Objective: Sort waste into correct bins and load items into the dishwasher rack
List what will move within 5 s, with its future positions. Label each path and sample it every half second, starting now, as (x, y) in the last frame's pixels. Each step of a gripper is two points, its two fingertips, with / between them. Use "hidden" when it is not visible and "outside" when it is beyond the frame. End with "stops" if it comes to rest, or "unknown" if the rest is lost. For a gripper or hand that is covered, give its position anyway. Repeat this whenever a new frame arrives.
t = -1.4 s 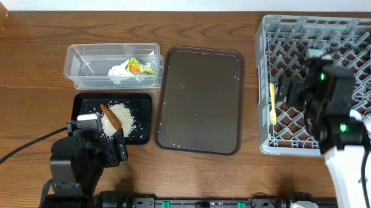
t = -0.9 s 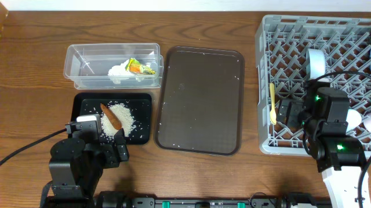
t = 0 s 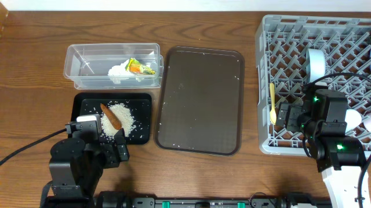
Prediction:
left gripper: (87, 131)/(122, 128) (87, 131)/(122, 128) (87, 131)/(122, 128) (87, 131)/(122, 128) (87, 131)/(122, 128) (87, 131)/(122, 128) (87, 131)/(122, 128) (87, 130)/(122, 128) (88, 130)/(123, 127) (89, 128)/(124, 126) (92, 124)/(127, 122)
right gripper: (281, 105)/(315, 109) (277, 114)/(312, 115) (273, 122)/(309, 122) (276, 114)/(312, 115) (275, 115)/(311, 116) stops

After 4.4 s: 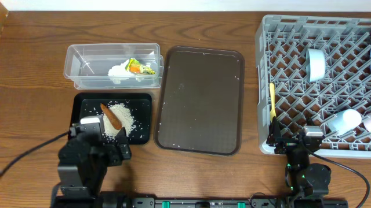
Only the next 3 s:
left gripper: (89, 129)/(123, 127) (92, 125)/(126, 123) (95, 120)/(129, 118) stops

